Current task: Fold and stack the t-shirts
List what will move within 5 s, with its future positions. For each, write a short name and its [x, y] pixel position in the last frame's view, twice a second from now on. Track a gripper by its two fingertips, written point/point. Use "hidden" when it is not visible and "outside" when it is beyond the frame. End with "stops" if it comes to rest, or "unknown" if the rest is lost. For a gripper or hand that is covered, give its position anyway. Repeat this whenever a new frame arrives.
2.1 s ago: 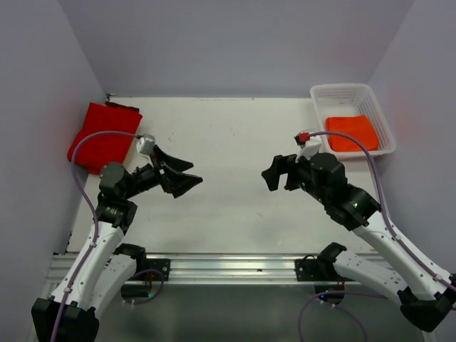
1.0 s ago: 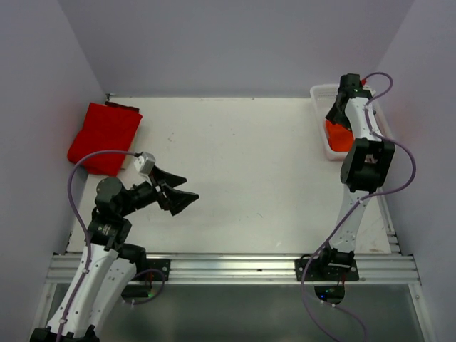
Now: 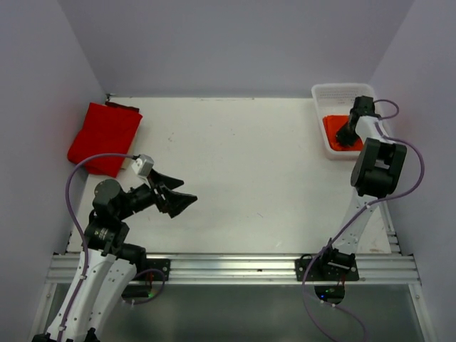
orange t-shirt: [347, 133] [305, 130] [252, 138] [232, 158] [222, 156] [209, 138] [205, 132] [210, 138] [212, 134] [213, 148] [205, 147]
robot's left gripper: [184, 182]/[196, 196] [182, 179]/[195, 192] [178, 189]/[194, 191] [195, 197]/[210, 202] [199, 178]/[219, 179] [202, 180]/[219, 173] [197, 177]/[213, 170] [193, 161]/[210, 156] [192, 157]/[209, 153] [190, 149]/[202, 146] [192, 140]/[192, 140]
robot's right gripper: [339, 143]/[339, 144] [321, 79]/[321, 79] [261, 139]/[262, 139] [238, 147]/[239, 147] [232, 148]/[232, 148] [221, 128]/[222, 128] [219, 121]/[219, 121] [225, 128]/[225, 128] [227, 124]/[227, 124] [227, 144]/[227, 144] [229, 145]/[228, 146]

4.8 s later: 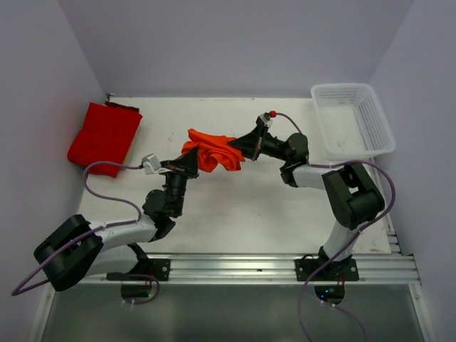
orange t-shirt: [213, 150] [186, 141] [185, 169] [196, 155] [190, 154] [205, 157] [222, 166] [213, 174] [216, 189] [219, 197] [222, 202]
robot's left gripper: [195, 145]/[195, 145] [166, 103]/[166, 103] [190, 111]/[190, 111] [179, 93]/[179, 93] [173, 82]/[173, 82] [194, 76]/[194, 76] [220, 98]/[220, 98] [210, 122]/[210, 122] [182, 135]/[182, 135] [158, 166]/[158, 166] [142, 197]/[152, 189]
robot's right gripper: [228, 145]/[227, 145] [236, 136]/[246, 140] [230, 171]/[242, 171] [220, 192]/[232, 191] [233, 189]/[249, 189] [203, 186]/[211, 187] [203, 189]/[203, 189] [225, 185]/[225, 185] [259, 184]/[259, 184] [278, 177]/[278, 177] [284, 176]/[284, 176]

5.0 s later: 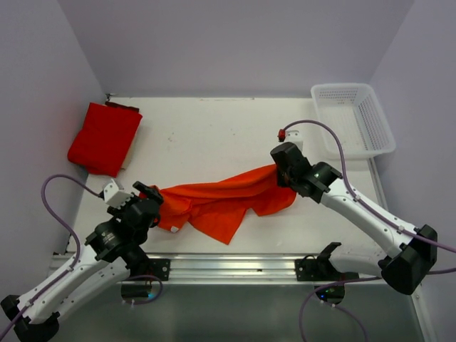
orange t-shirt: [222, 202] [231, 204] [232, 204] [238, 202] [242, 201] [248, 199] stops
robot's left gripper: [138, 202]/[154, 188] [154, 203]/[176, 192] [162, 213]/[179, 205] [167, 220]/[182, 213] [167, 221]/[182, 214] [170, 224]/[185, 217] [177, 210]/[190, 204] [173, 211]/[186, 205] [173, 211]/[187, 206] [172, 221]/[186, 216] [177, 219]/[186, 215]
robot's right gripper: [283, 175]/[283, 175] [282, 176]/[282, 176] [285, 174]/[285, 174] [292, 174]/[292, 174] [294, 172]/[294, 172] [300, 172]/[300, 172] stops

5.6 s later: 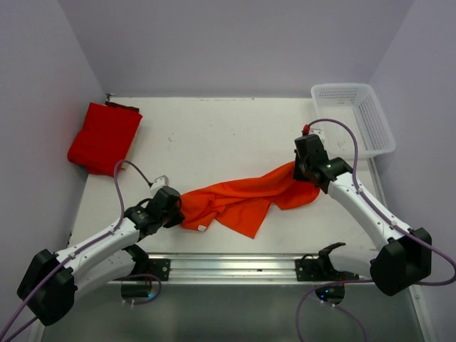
robot's left gripper: [182, 216]/[183, 216] [179, 214]/[185, 212] [182, 214]/[182, 214] [183, 198]/[183, 198] [171, 187]/[178, 184] [166, 210]/[182, 204] [167, 214]/[181, 209] [167, 215]/[180, 210] [167, 216]/[180, 211] [173, 212]/[175, 212] [174, 198]/[174, 198]

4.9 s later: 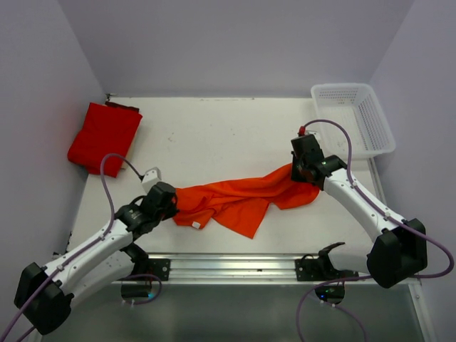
orange t-shirt: [244, 199] [237, 197] [229, 192] [222, 189] [220, 189] [220, 189] [220, 189] [219, 189] [219, 189] [220, 172] [217, 146]
robot's left gripper: [174, 205]/[174, 205] [172, 173]/[172, 173] [167, 151]/[167, 151] [164, 148]/[164, 148] [168, 150]/[168, 150] [165, 148]/[165, 148] [163, 148]/[163, 148] [163, 148]/[163, 148] [163, 148]/[163, 148] [157, 130]/[157, 130] [127, 90]/[127, 90]
robot's right gripper: [297, 176]/[297, 176] [290, 175]/[314, 178] [299, 183]/[312, 188] [294, 186]/[304, 190] [294, 177]/[306, 182] [284, 186]/[294, 189] [287, 188]/[288, 189] [288, 186]/[292, 188] [289, 188]/[289, 188] [293, 148]/[293, 148] [310, 113]/[310, 113]

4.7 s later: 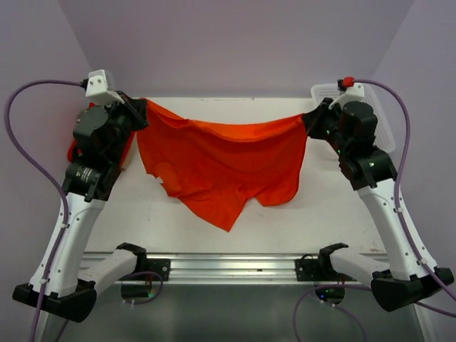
orange t-shirt: [222, 160] [217, 150] [224, 160] [223, 126] [227, 150] [235, 203] [232, 196] [233, 190] [236, 196] [239, 198] [239, 199]
robot's left gripper: [144, 99]/[144, 99] [104, 96]/[104, 96] [171, 64]/[171, 64] [122, 87]/[122, 87] [80, 121]/[80, 121] [160, 136]/[160, 136] [162, 126]/[162, 126] [157, 127]/[157, 127] [168, 161]/[168, 161] [173, 179]/[173, 179] [172, 185]/[172, 185]
robot's right gripper: [305, 115]/[305, 115] [333, 117]/[333, 117] [299, 90]/[299, 90] [335, 101]/[335, 101] [386, 114]/[386, 114] [306, 132]/[306, 132] [294, 122]/[294, 122] [297, 122]/[297, 122] [299, 133]/[299, 133] [300, 138]/[300, 138] [300, 141]/[300, 141]

